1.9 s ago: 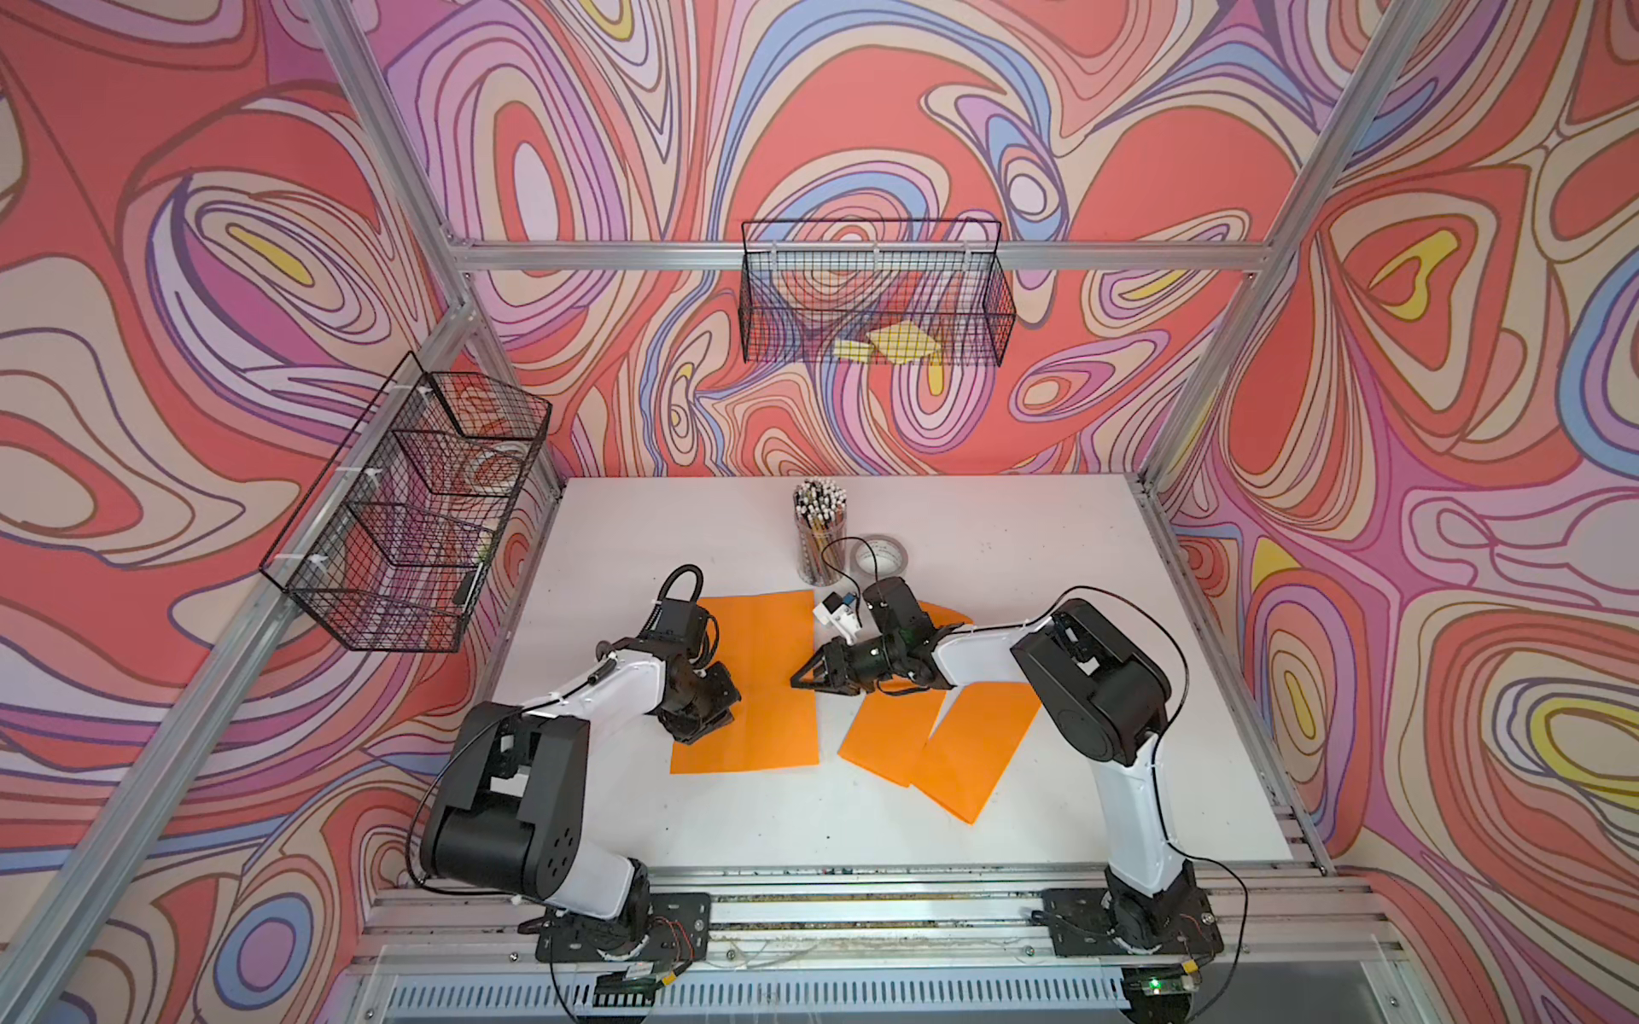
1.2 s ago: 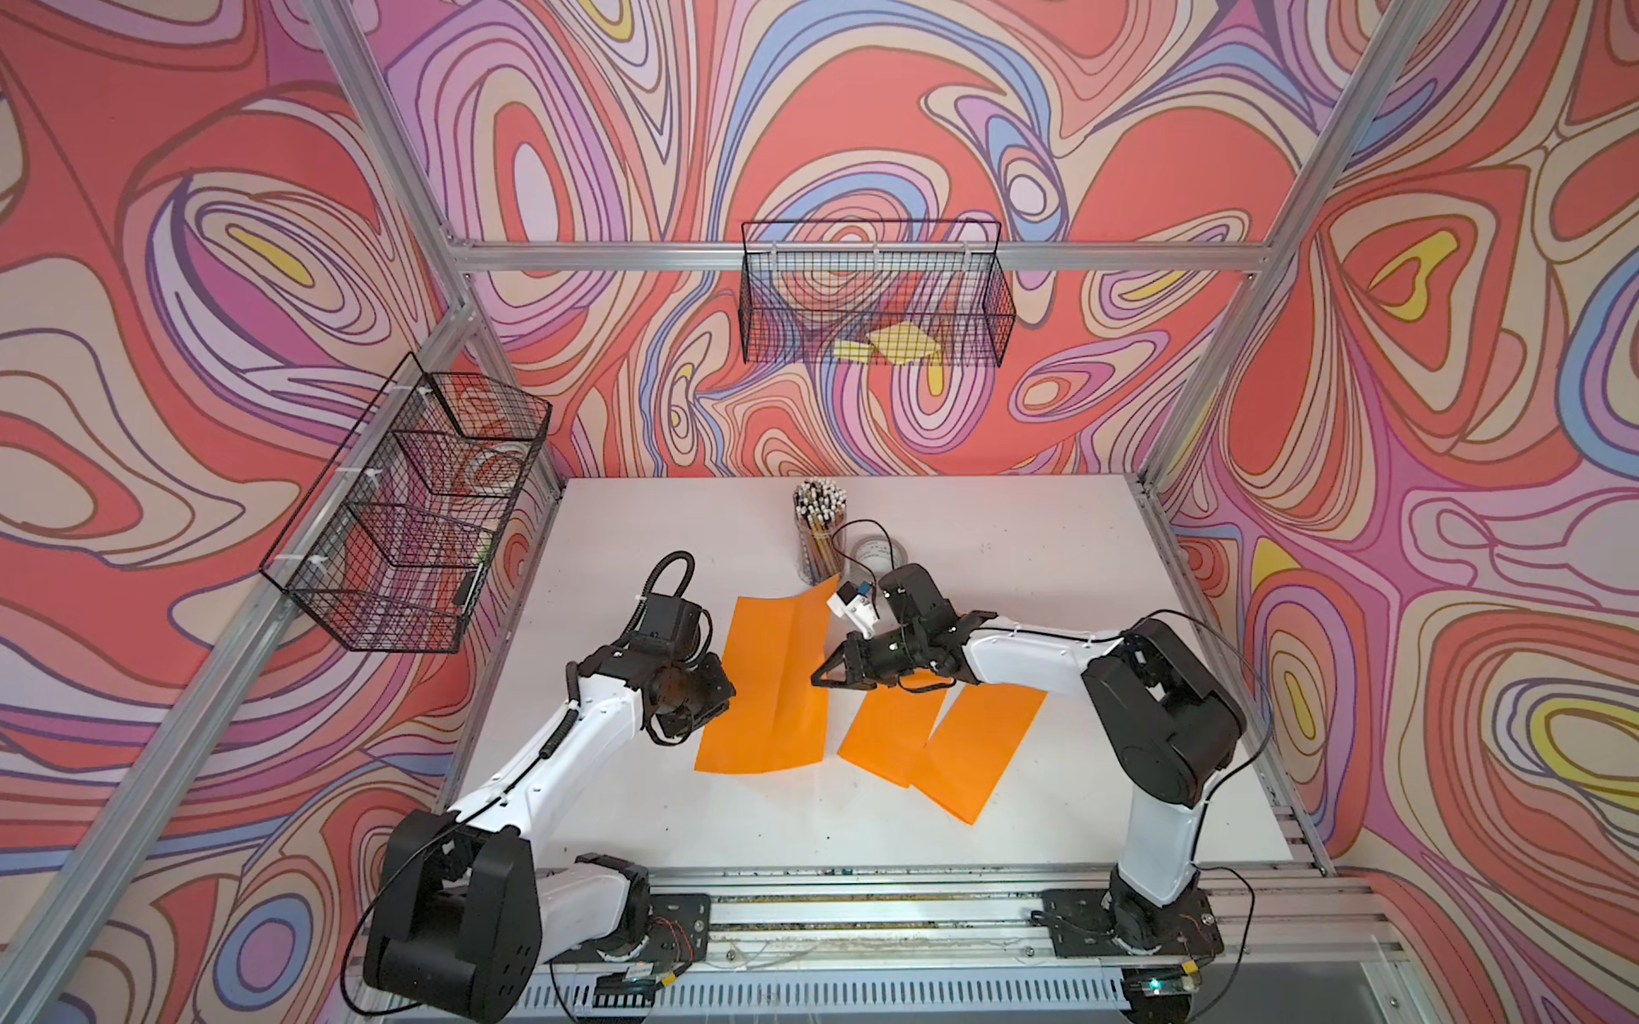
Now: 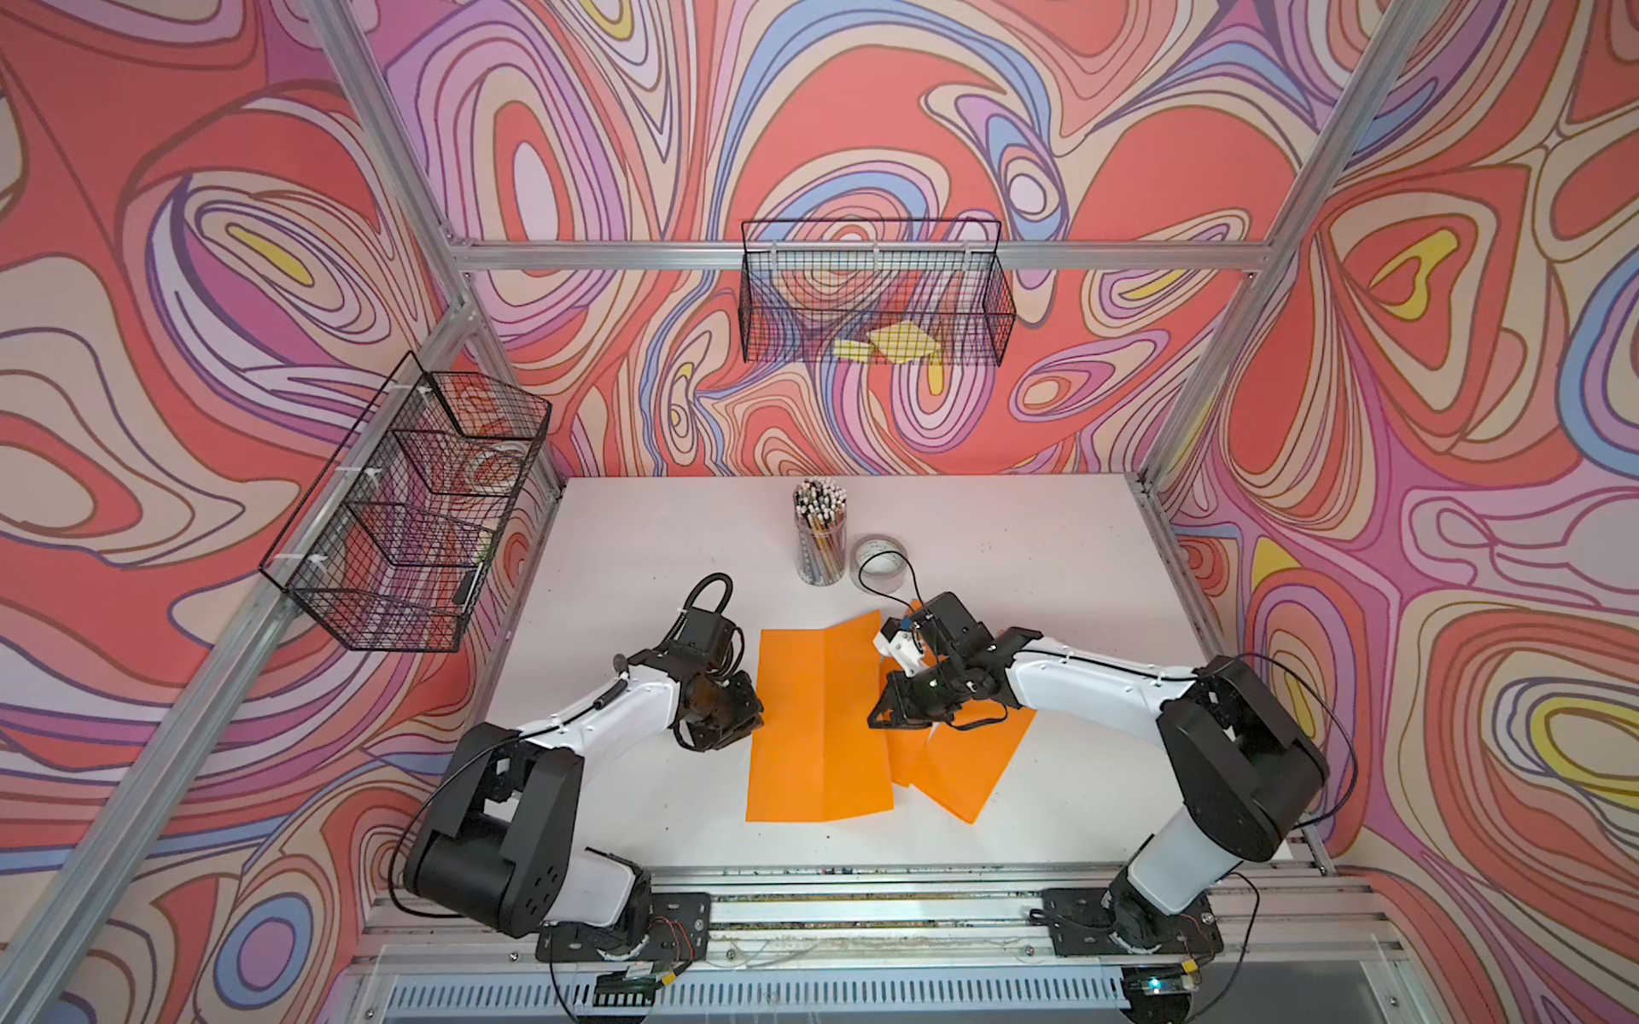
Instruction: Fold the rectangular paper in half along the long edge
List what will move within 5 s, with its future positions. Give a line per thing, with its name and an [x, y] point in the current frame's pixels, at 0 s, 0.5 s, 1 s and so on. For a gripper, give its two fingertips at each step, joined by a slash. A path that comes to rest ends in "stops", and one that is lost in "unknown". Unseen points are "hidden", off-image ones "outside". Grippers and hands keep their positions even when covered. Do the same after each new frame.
robot's right gripper: [871, 722]/[873, 722] [877, 724]/[880, 724] [875, 721]/[878, 721] [877, 716]/[880, 716] [875, 708]/[878, 708] [860, 703]/[862, 702] [843, 709]/[846, 709] [840, 707]/[842, 707] [843, 711]/[844, 711] [862, 704]/[863, 704] [882, 706]/[883, 706]

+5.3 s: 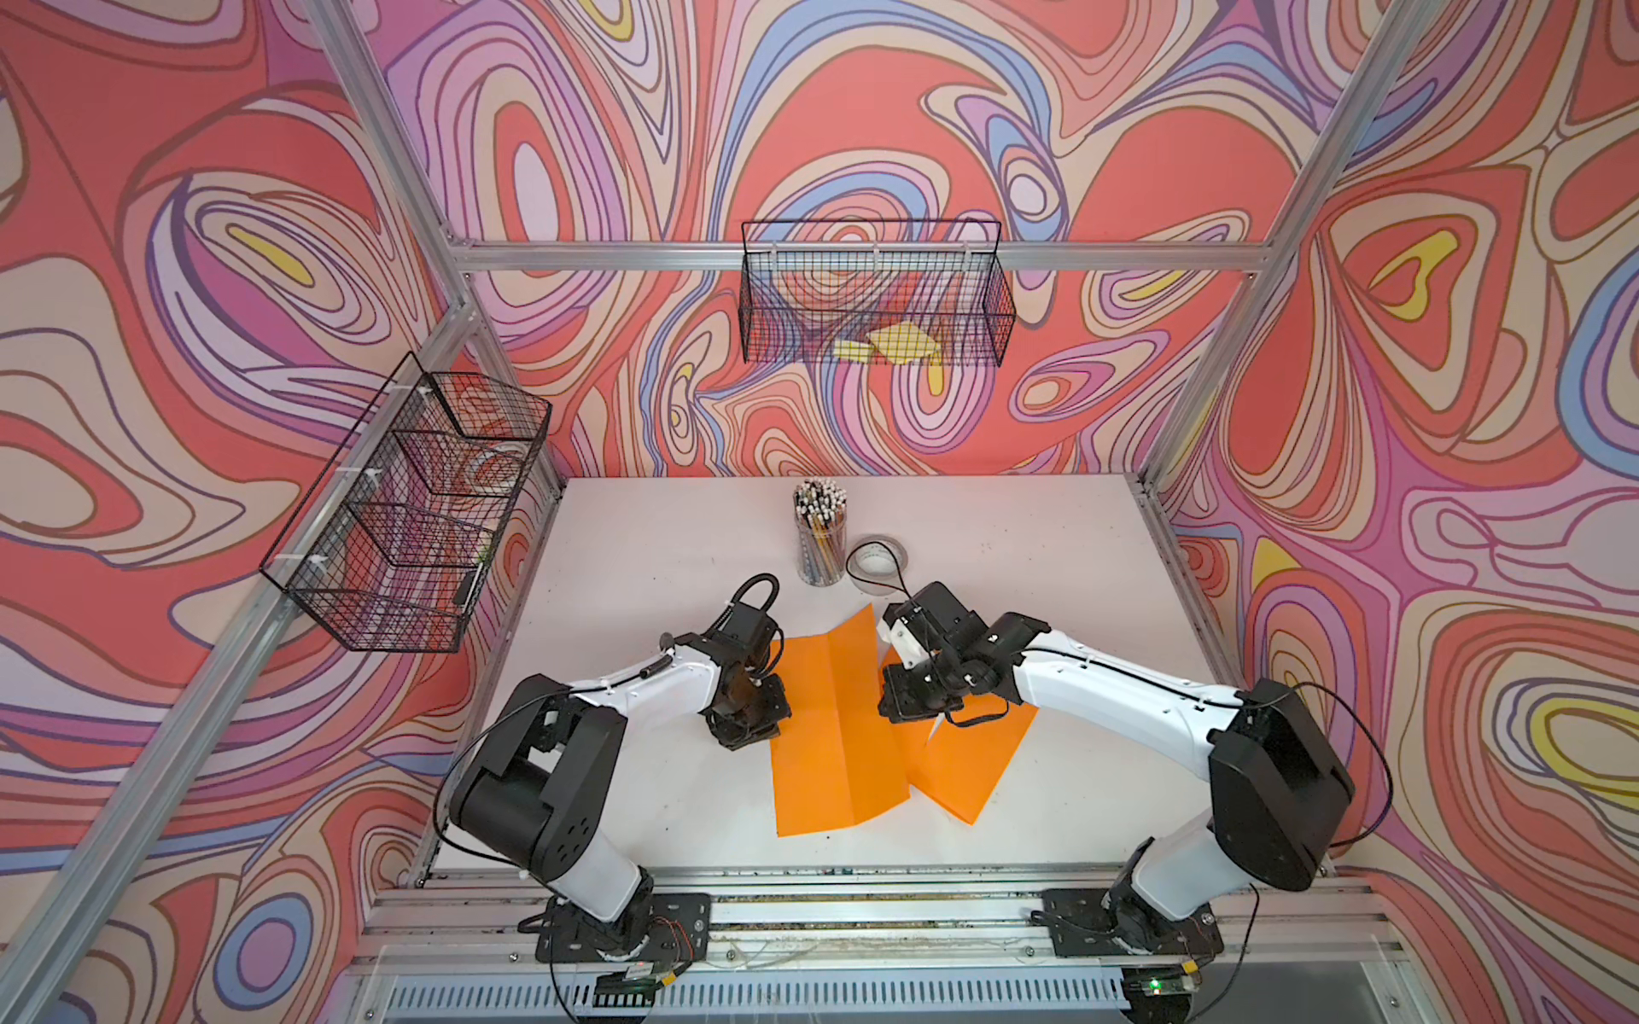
orange paper sheet: [843, 722] [845, 719] [825, 719] [814, 719] [817, 719] [817, 719] [817, 719] [811, 720] [809, 723] [805, 735] [795, 742]
robot's right gripper: [882, 709]/[883, 709] [874, 702]/[875, 702] [836, 709]/[836, 709] [807, 705]/[808, 705] [804, 717]/[811, 718] [804, 735]/[810, 736] [833, 720]/[837, 721] [815, 688]/[820, 689] [828, 659]/[831, 660] [833, 705]/[838, 706] [825, 703]/[829, 704]

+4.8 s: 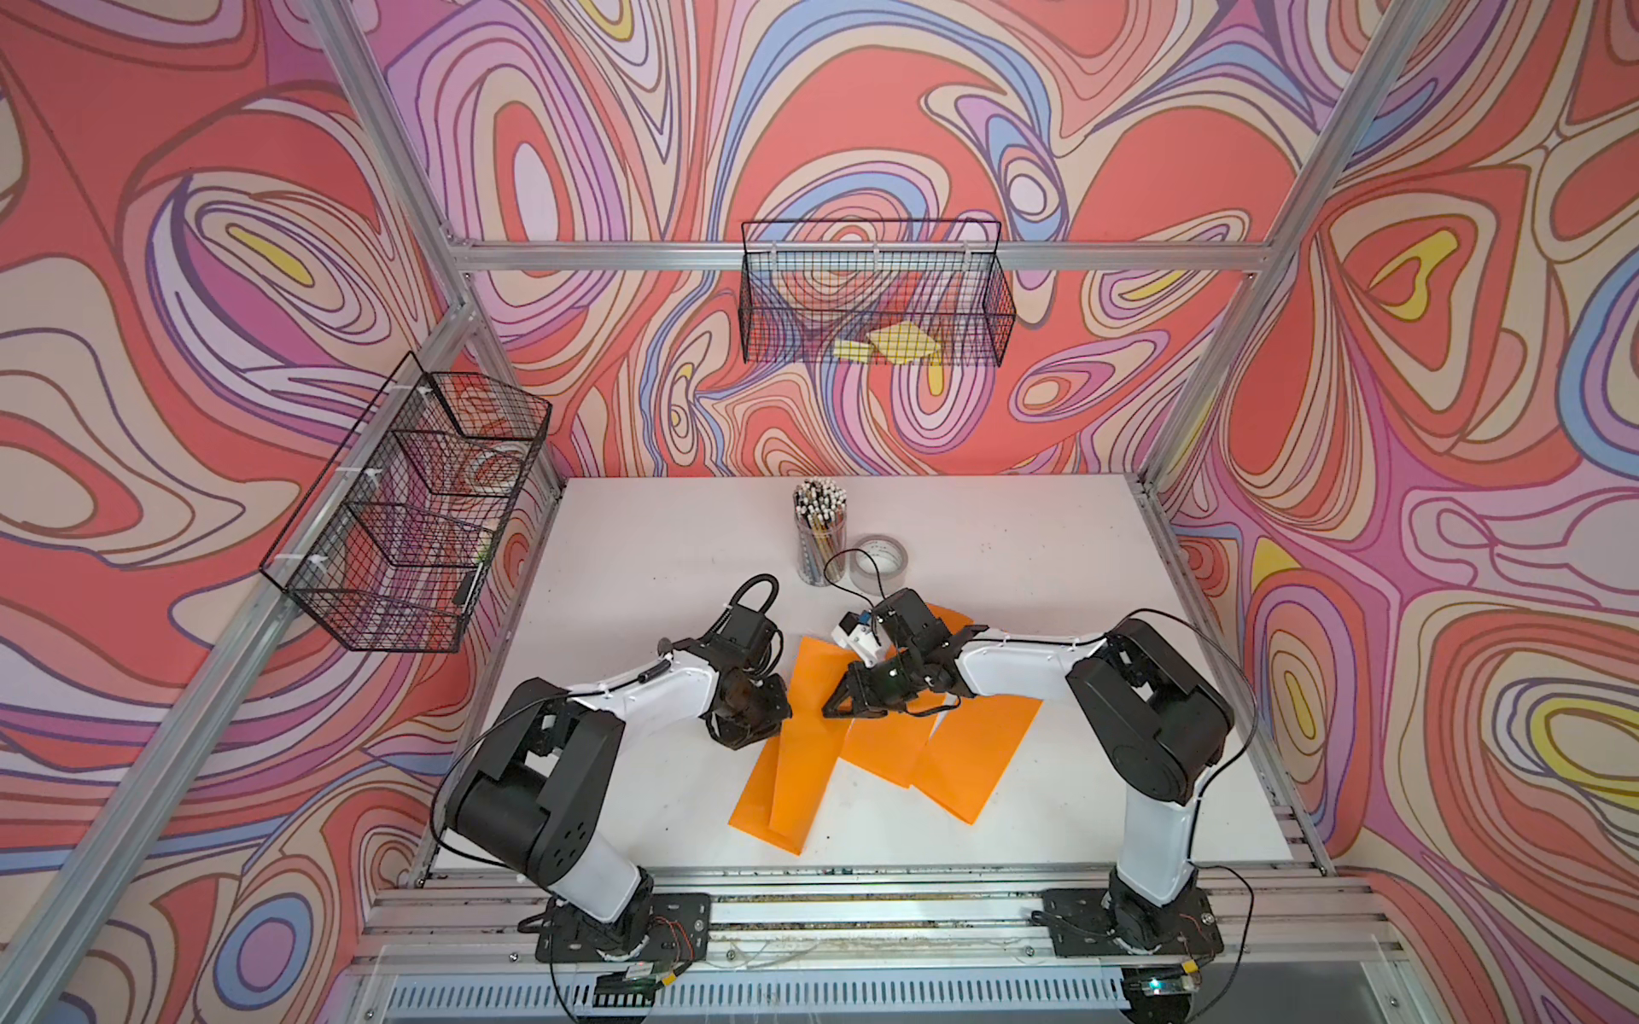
robot's left gripper: [780, 731]/[780, 731] [770, 698]/[770, 698] [761, 694]/[769, 691] [778, 734]/[781, 732] stops
robot's right gripper: [824, 711]/[829, 712] [817, 704]/[822, 704] [810, 698]/[815, 698] [811, 696]/[816, 697] [814, 696]/[819, 697] [829, 685]/[840, 687] [828, 712]/[842, 717] [812, 687]/[827, 690] [805, 659]/[819, 662] [807, 683]/[814, 685] [806, 709]/[810, 710]

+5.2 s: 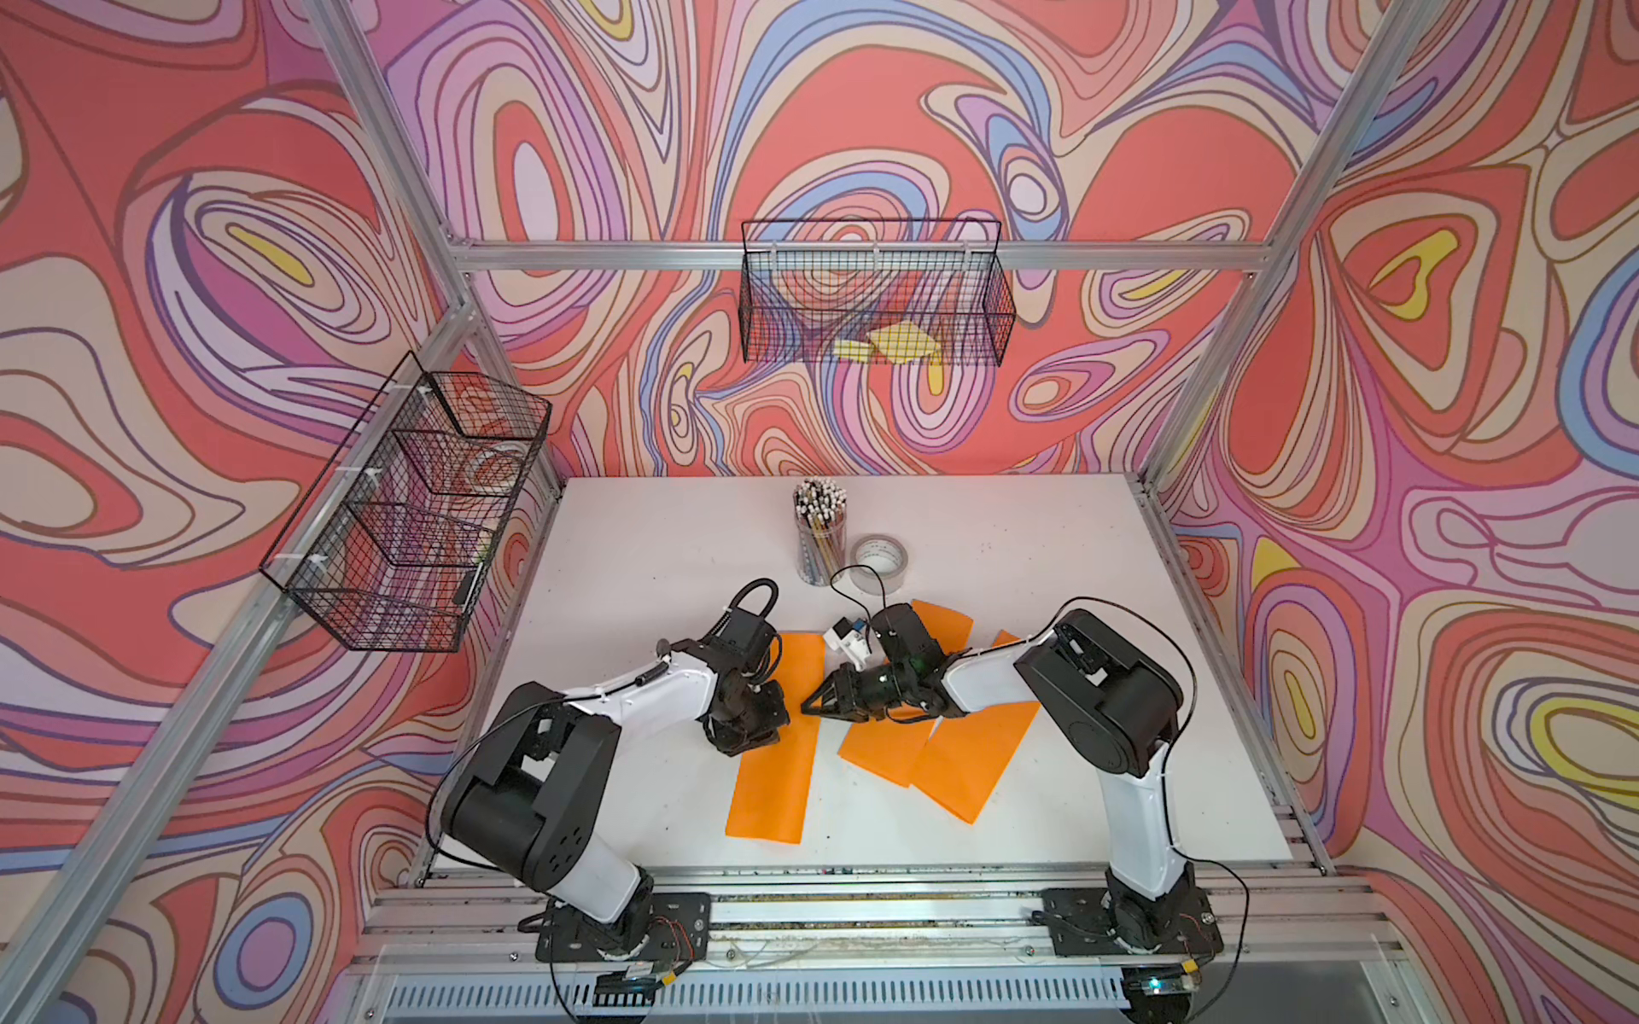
robot's left gripper: [776, 739]/[776, 739] [776, 739]/[776, 739] [772, 740]/[772, 740] [768, 742]/[768, 742] [763, 738]/[772, 735] [765, 735]/[765, 735] [759, 780]/[759, 780] stops
robot's right gripper: [803, 710]/[810, 712] [798, 727]/[804, 730] [803, 744]/[812, 748] [790, 758]/[799, 763] [792, 755]/[801, 759] [790, 757]/[795, 759] [802, 741]/[806, 741] [800, 749]/[806, 749] [812, 777]/[817, 778] [808, 792]/[813, 792] [815, 802]/[820, 802]

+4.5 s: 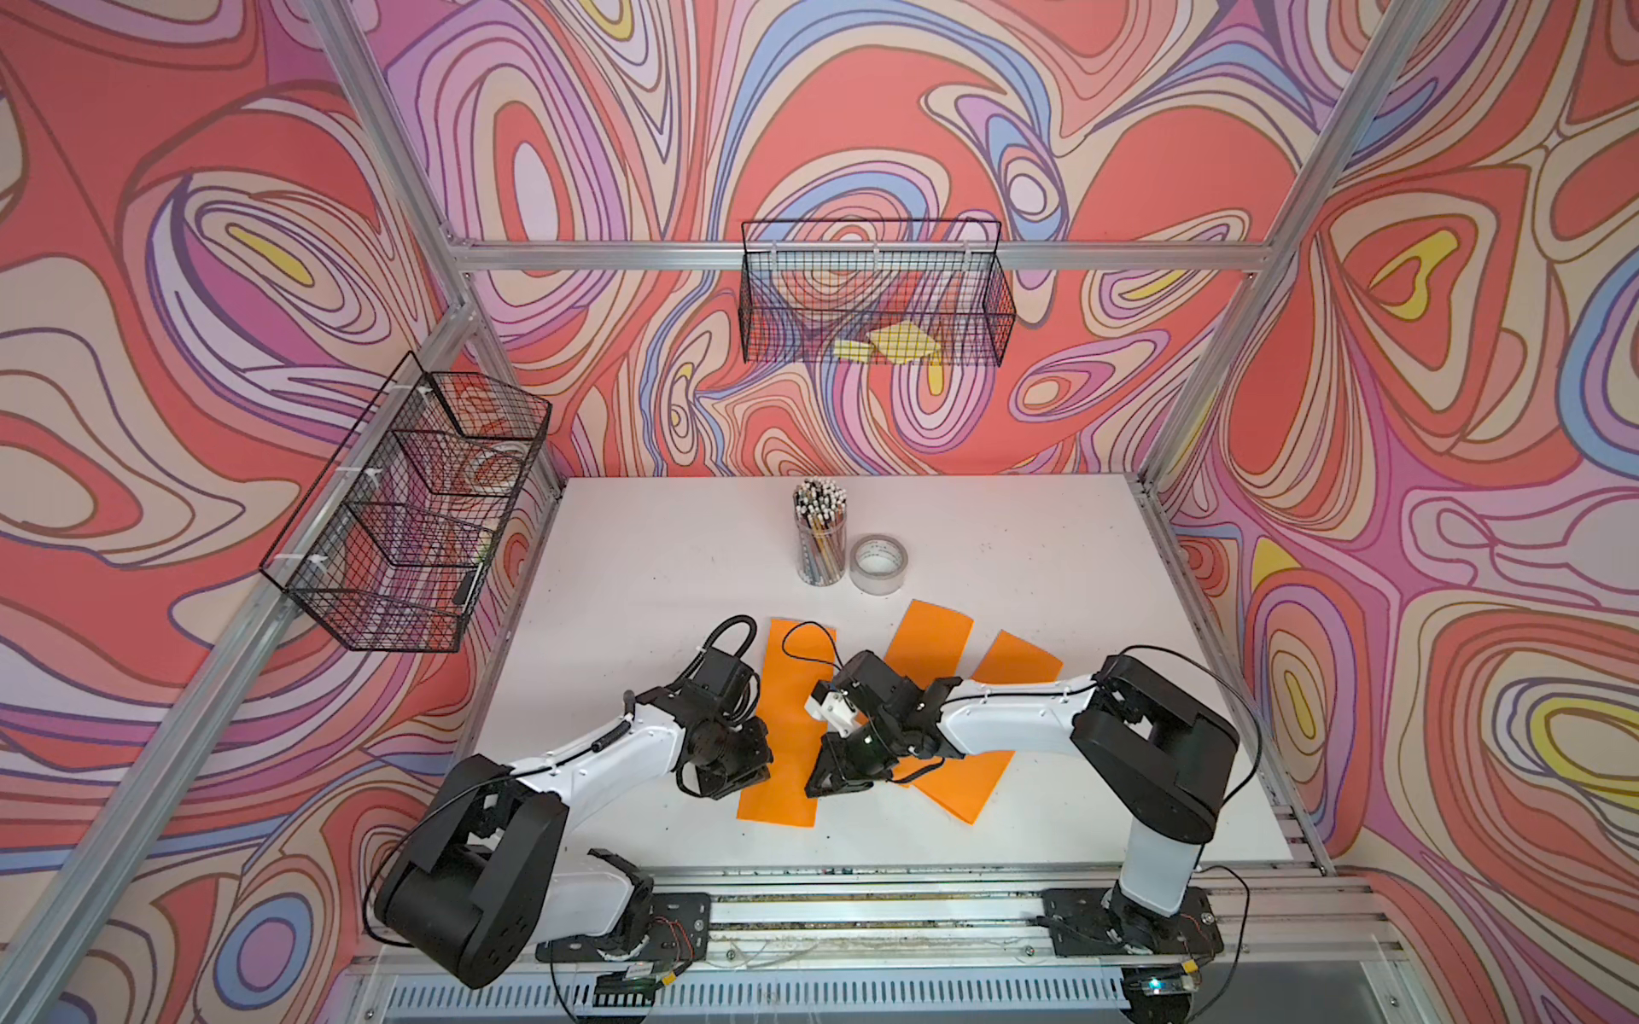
robot's left gripper: [767, 776]/[767, 776] [766, 776]/[766, 776] [766, 776]/[766, 776] [766, 776]/[766, 776] [765, 777]/[765, 777] [742, 723]/[742, 723] [660, 622]/[684, 611] [597, 635]/[671, 629] [595, 661]/[659, 655] [587, 631]/[652, 620] [604, 624]/[669, 619]
robot's right gripper: [808, 792]/[813, 792] [815, 802]/[820, 802] [800, 814]/[806, 813] [798, 822]/[804, 821] [816, 836]/[822, 834] [823, 738]/[831, 734] [1031, 605]/[1069, 606] [1094, 601]/[1171, 631] [1079, 623]/[1145, 647] [1055, 585]/[1119, 599] [1048, 584]/[1109, 595]

